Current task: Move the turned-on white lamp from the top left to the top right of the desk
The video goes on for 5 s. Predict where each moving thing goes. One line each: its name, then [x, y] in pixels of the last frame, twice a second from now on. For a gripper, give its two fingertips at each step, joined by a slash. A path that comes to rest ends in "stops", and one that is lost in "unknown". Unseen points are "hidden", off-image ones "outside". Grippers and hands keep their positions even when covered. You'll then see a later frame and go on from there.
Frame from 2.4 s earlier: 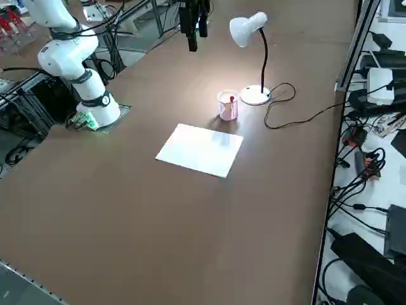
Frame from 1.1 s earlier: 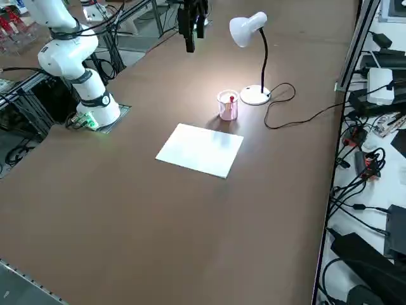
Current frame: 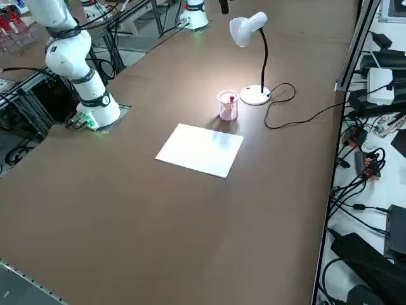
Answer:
white gooseneck desk lamp: [252, 57] [252, 57] [252, 57] [252, 57] [252, 57] [253, 56] [253, 61] [253, 83] [253, 104] [245, 126] [229, 146]
gripper: [226, 13]/[234, 0] [239, 18]/[248, 7] [247, 22]/[256, 12] [251, 23]/[260, 13] [254, 29]/[262, 19] [258, 31]/[264, 22] [261, 29]/[267, 22] [275, 22]/[286, 12] [269, 52]/[289, 40] [228, 115]/[253, 105] [219, 132]/[244, 124]

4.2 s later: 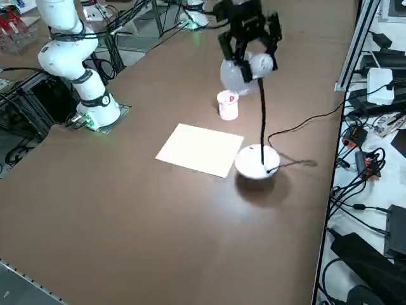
white gooseneck desk lamp: [252, 115] [237, 136] [221, 157] [222, 156] [222, 155] [221, 155] [219, 154] [218, 155] stops
gripper: [251, 81]/[274, 70] [218, 131]/[243, 122] [217, 134]/[242, 125] [218, 133]/[243, 124] [219, 133]/[243, 125] [219, 132]/[243, 124] [213, 132]/[243, 123] [209, 132]/[242, 122] [207, 125]/[242, 115] [190, 128]/[229, 119] [196, 108]/[235, 96]

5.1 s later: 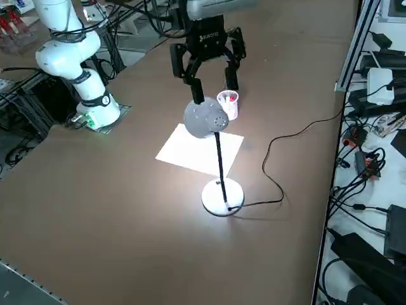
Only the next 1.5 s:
gripper: [199, 103]/[234, 90] [191, 53]/[214, 39] [193, 41]/[207, 27] [193, 44]/[204, 30]

